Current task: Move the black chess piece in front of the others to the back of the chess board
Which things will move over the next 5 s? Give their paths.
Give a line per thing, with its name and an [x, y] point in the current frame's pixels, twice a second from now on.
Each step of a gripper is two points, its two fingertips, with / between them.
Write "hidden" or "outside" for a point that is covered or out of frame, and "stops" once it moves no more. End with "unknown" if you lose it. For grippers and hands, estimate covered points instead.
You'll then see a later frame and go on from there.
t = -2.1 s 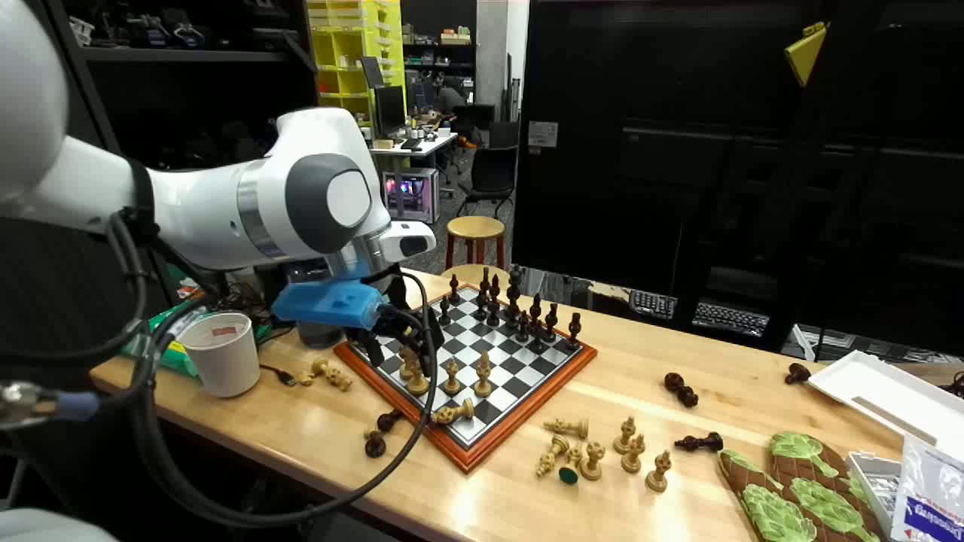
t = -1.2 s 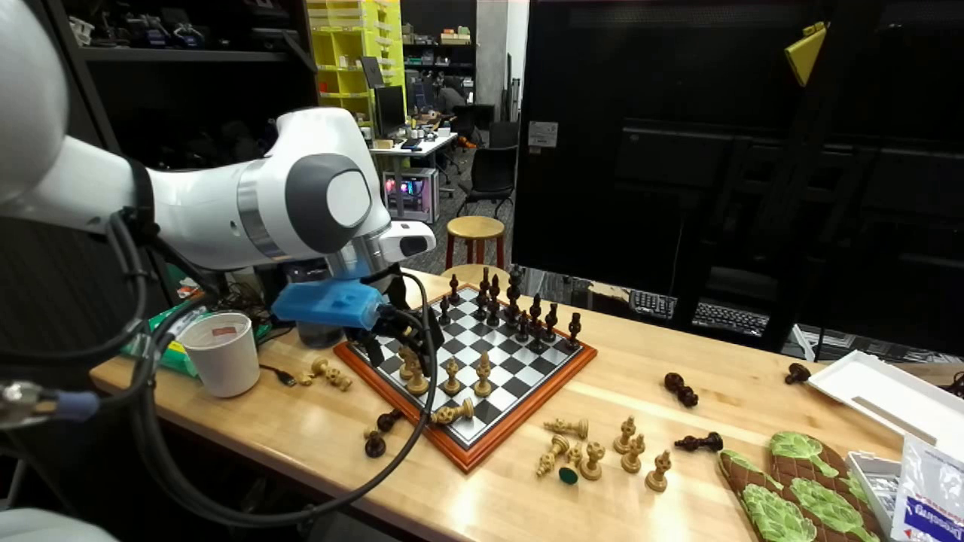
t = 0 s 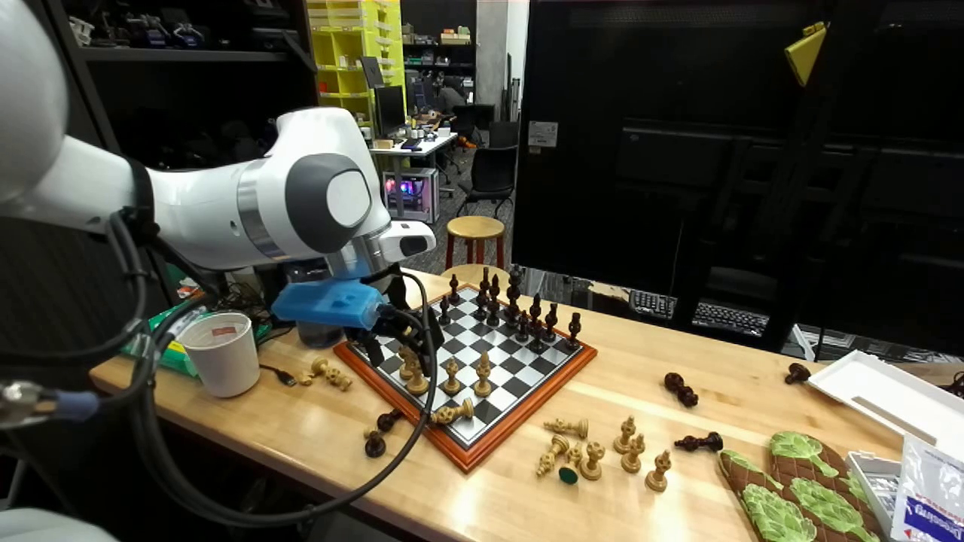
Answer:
gripper: [430, 374]/[383, 365] [430, 374]/[383, 365] [433, 372]/[386, 363] [463, 348]/[414, 339] [463, 350]/[415, 340] [463, 350]/[415, 340] [469, 341]/[425, 329] [469, 313]/[428, 303] [470, 310]/[430, 299] stops

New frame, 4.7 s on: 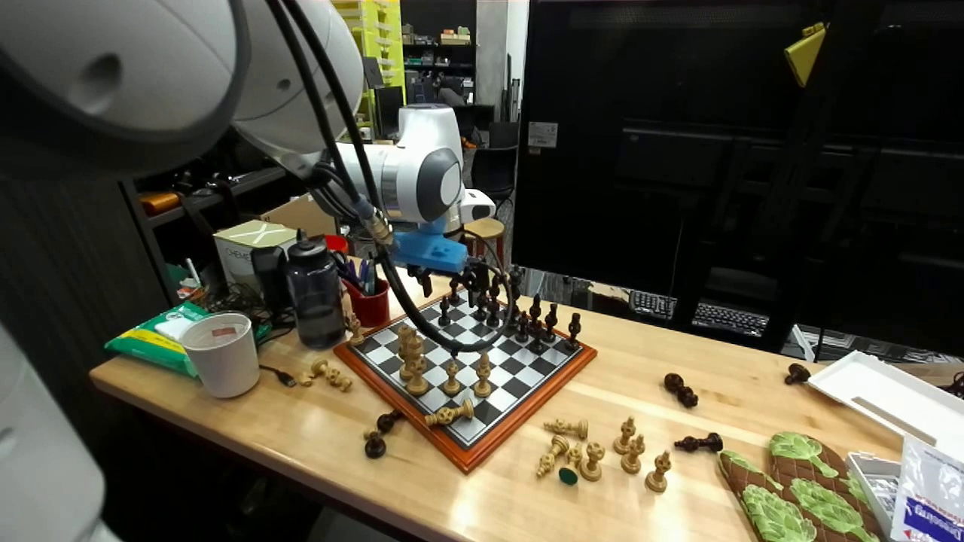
black chess pawn: [444, 312] [444, 312] [444, 312] [445, 312] [446, 312] [446, 311] [448, 305] [452, 296] [456, 293] [461, 293] [465, 294]
gripper: [472, 306]/[431, 297] [472, 304]/[433, 296] [469, 307]/[431, 300] [466, 311]/[438, 305] [456, 311]/[447, 310] [453, 311]/[445, 310] [457, 305]/[449, 304] [460, 296]/[452, 296] [464, 291]/[456, 292] [468, 291]/[460, 292] [472, 293]/[464, 294]

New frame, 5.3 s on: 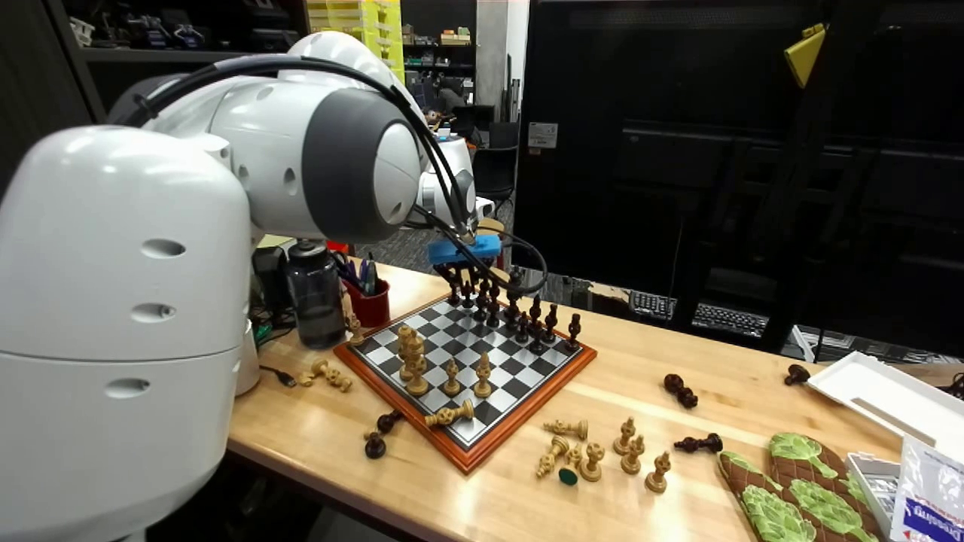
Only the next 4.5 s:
gripper: [473, 292]/[465, 293] [477, 290]/[465, 292] [474, 291]/[469, 292] [483, 289]/[460, 292] [488, 286]/[454, 290] [478, 290]/[465, 292] [473, 291]/[469, 291] [481, 285]/[459, 288] [481, 276]/[457, 279] [473, 266]/[435, 271]

